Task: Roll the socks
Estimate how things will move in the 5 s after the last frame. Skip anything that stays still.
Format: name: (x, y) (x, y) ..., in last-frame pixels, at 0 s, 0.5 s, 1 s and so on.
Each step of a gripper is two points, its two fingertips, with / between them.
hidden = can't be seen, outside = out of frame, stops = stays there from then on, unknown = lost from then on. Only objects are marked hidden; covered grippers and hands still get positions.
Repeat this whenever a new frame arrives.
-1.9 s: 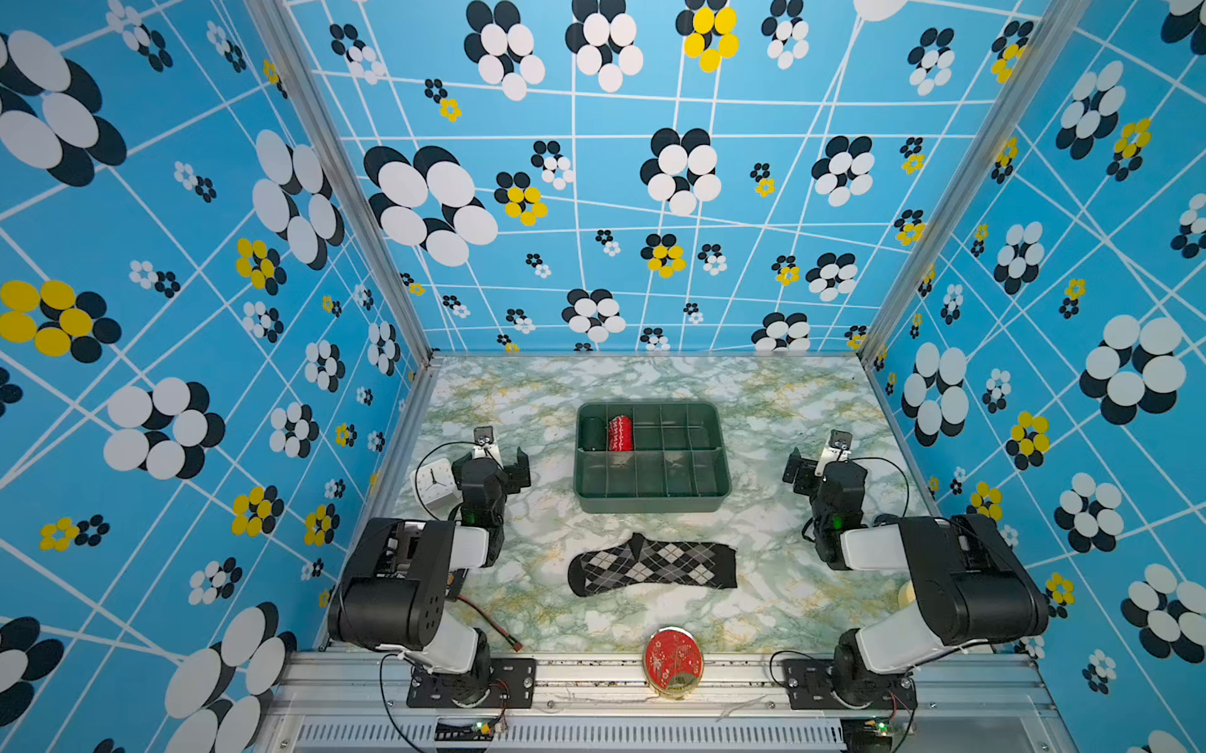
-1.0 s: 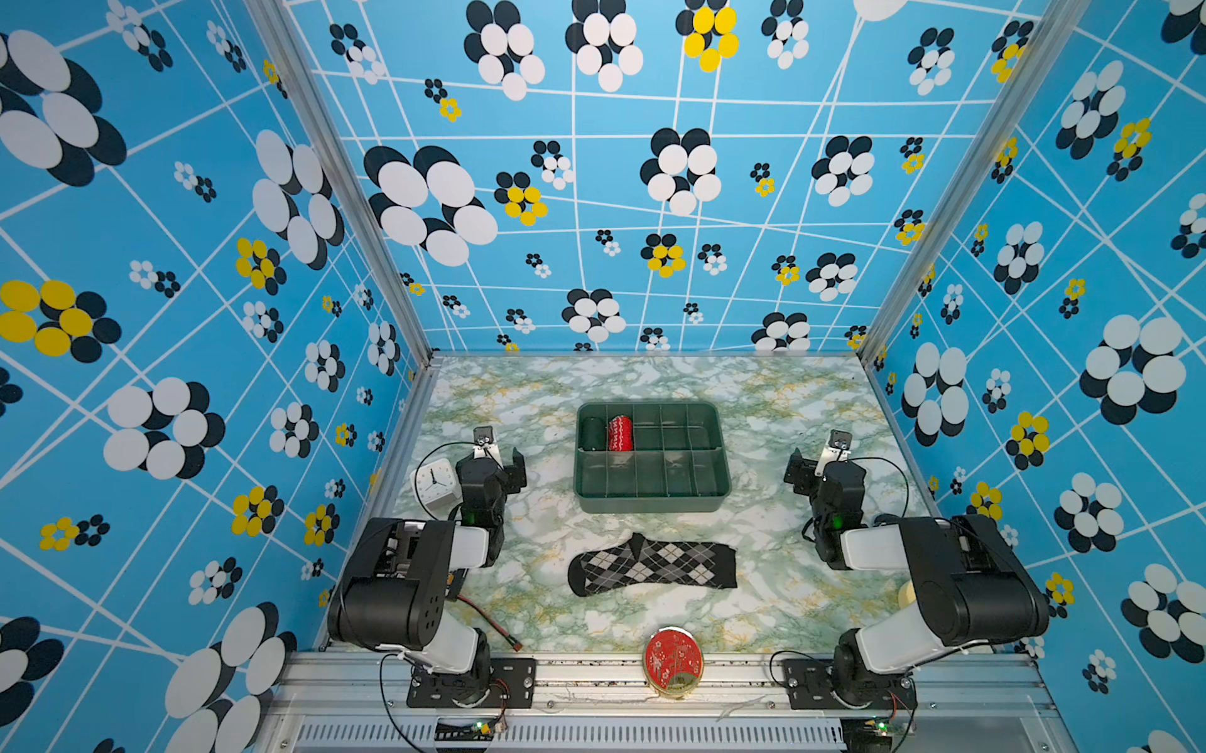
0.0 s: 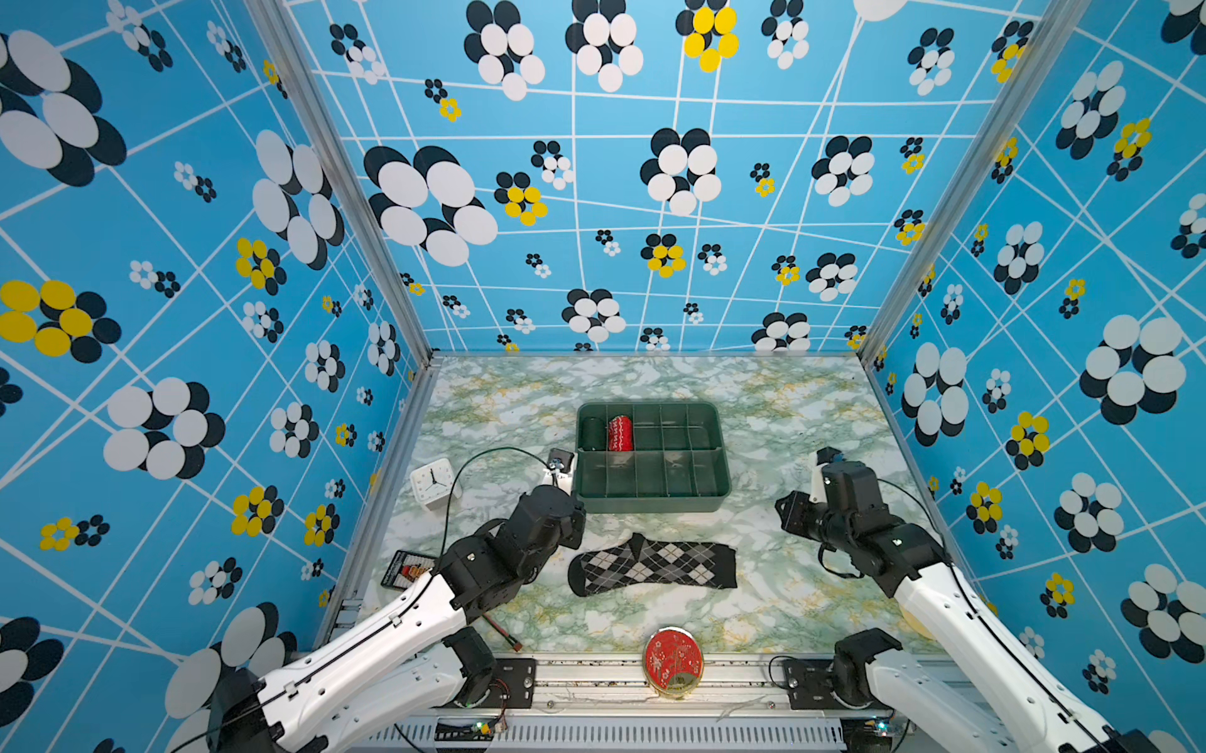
robot's left gripper: (570, 490)/(576, 492) (588, 519)/(596, 522) (603, 526)/(613, 530) (614, 525)/(624, 529) stops
robot's right gripper: (777, 504)/(786, 507) (743, 567)/(750, 569) (733, 566)/(741, 568) (731, 565)/(739, 567) (729, 564)/(736, 565) (730, 563)/(731, 563) (730, 558)/(731, 558) (713, 554)/(714, 554) (698, 551)/(699, 552) (682, 555)/(682, 555) (676, 559)/(678, 559)

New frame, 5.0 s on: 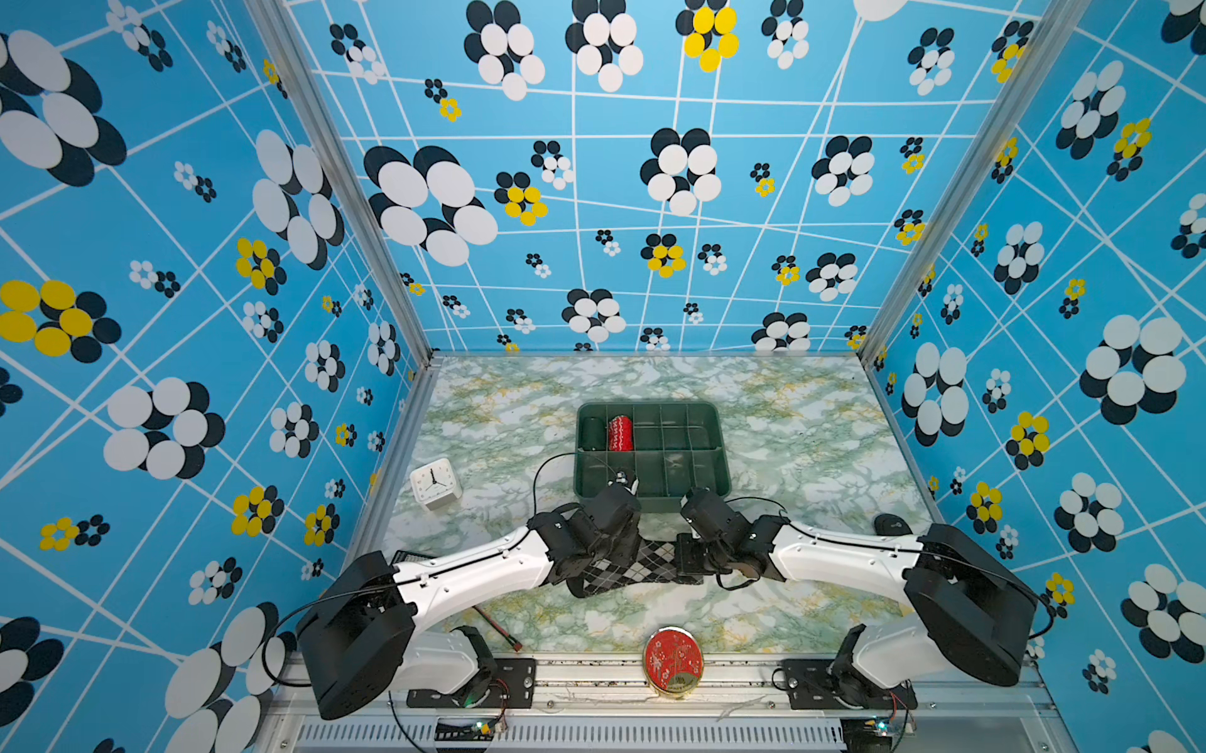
robot's left gripper: (620, 527)/(628, 530) (627, 526)/(632, 528) (633, 524)/(633, 524) (639, 526)/(639, 526) (687, 542)/(688, 543) (697, 561)/(697, 561) stops
robot's right gripper: (675, 559)/(678, 559) (668, 558)/(679, 559) (669, 552)/(679, 553) (694, 537)/(698, 538) (712, 555)/(713, 555) (721, 558)/(722, 558) (721, 559)/(723, 560) (704, 558)/(705, 558) (701, 564)/(702, 565) (697, 560)/(702, 561) (704, 567)/(705, 567)

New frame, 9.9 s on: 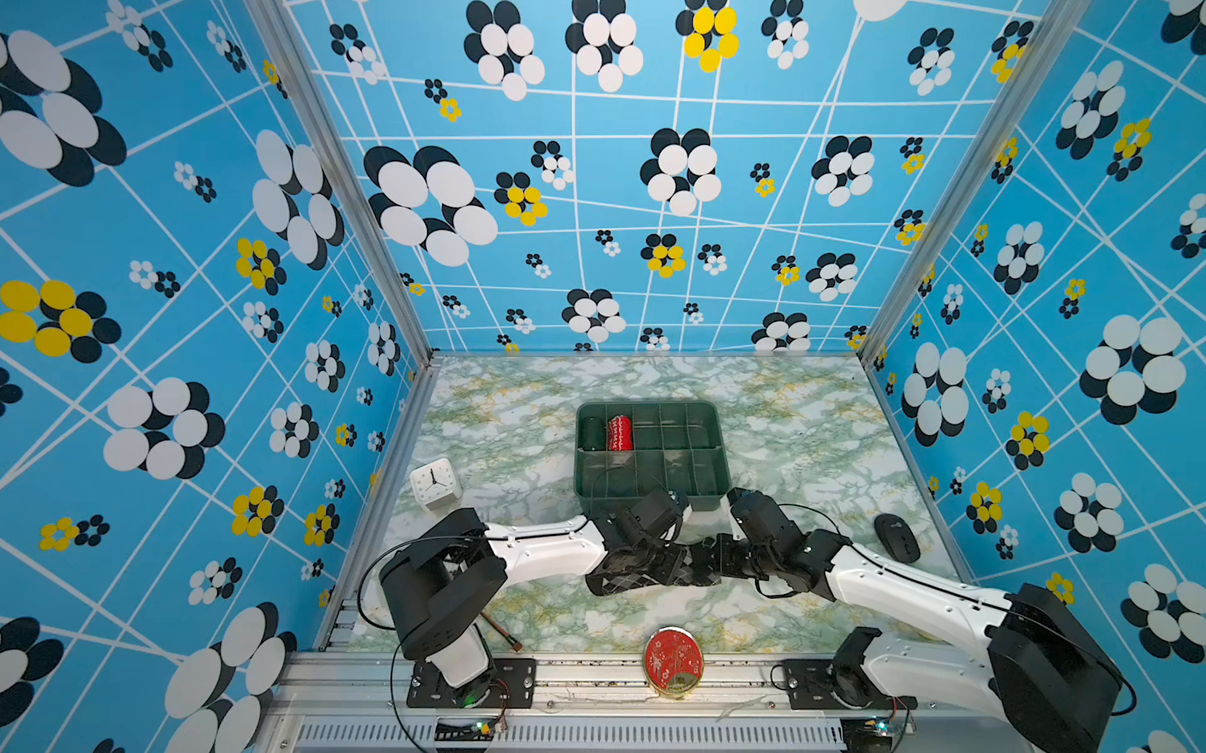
black and grey argyle socks: (654, 567) (655, 564) (654, 562) (648, 561) (643, 561) (643, 561) (641, 561) (635, 561) stops
robot's left gripper: (677, 564)/(677, 564) (663, 563)/(663, 563) (639, 568)/(639, 568) (633, 569)/(633, 569) stops
robot's right gripper: (707, 557)/(709, 558) (710, 555)/(712, 555) (709, 551)/(711, 551) (707, 548)/(710, 547) (698, 546)/(702, 545) (692, 546)/(702, 544) (689, 546)/(697, 545) (695, 543)/(699, 542) (688, 542)/(693, 541) (682, 546)/(691, 543) (671, 549)/(684, 546)

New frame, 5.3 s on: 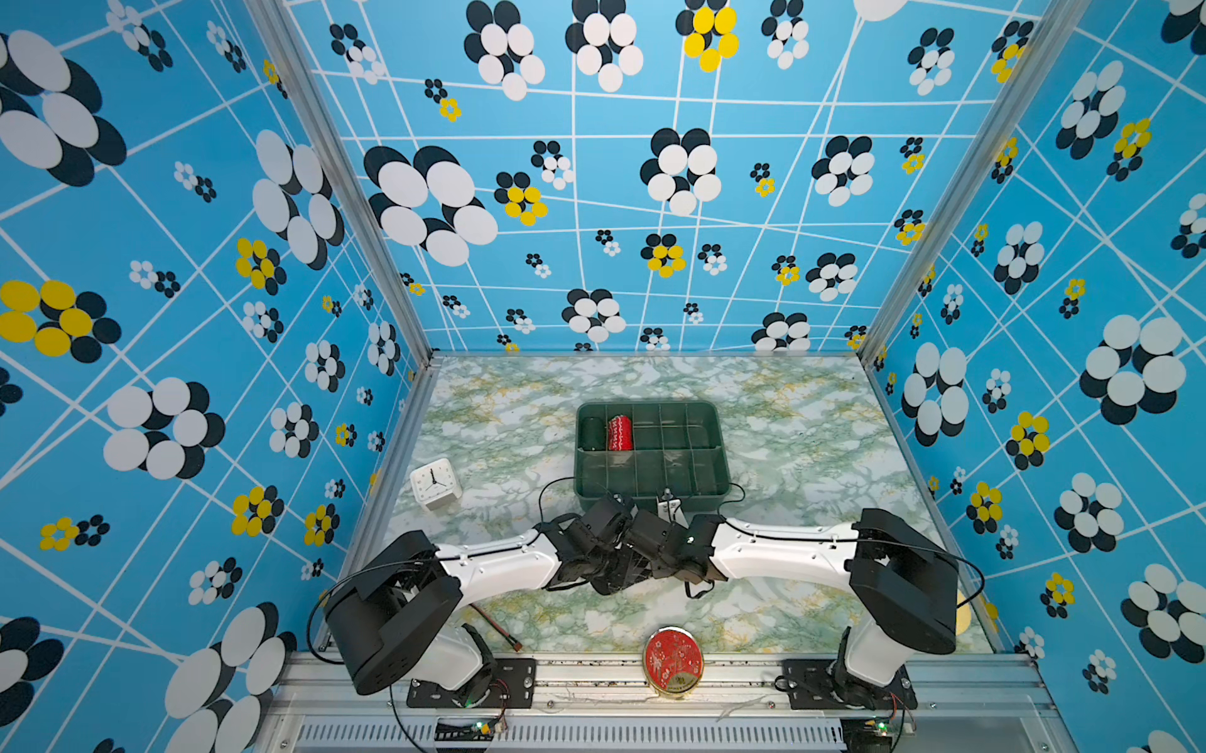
robot's left gripper: (630, 566)/(630, 566) (629, 566)/(629, 566) (633, 565)/(633, 565) (653, 546)/(653, 546) (663, 550)/(663, 550) (660, 551)/(661, 551) (660, 549)/(665, 551) (660, 546)/(665, 548) (664, 545)/(669, 546) (652, 556)/(652, 556) (651, 557)/(651, 557)

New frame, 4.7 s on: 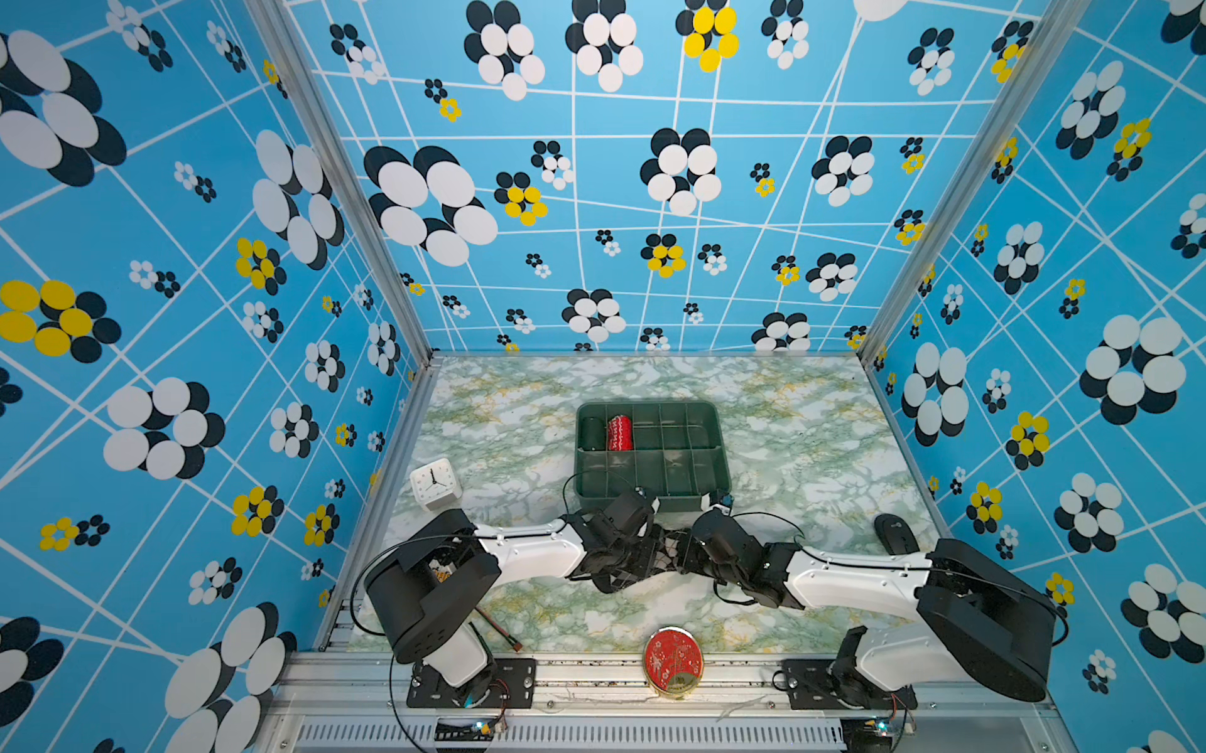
robot's left gripper: (651, 557)/(651, 557) (652, 557)/(652, 557) (654, 558)/(654, 558) (680, 540)/(680, 540) stops

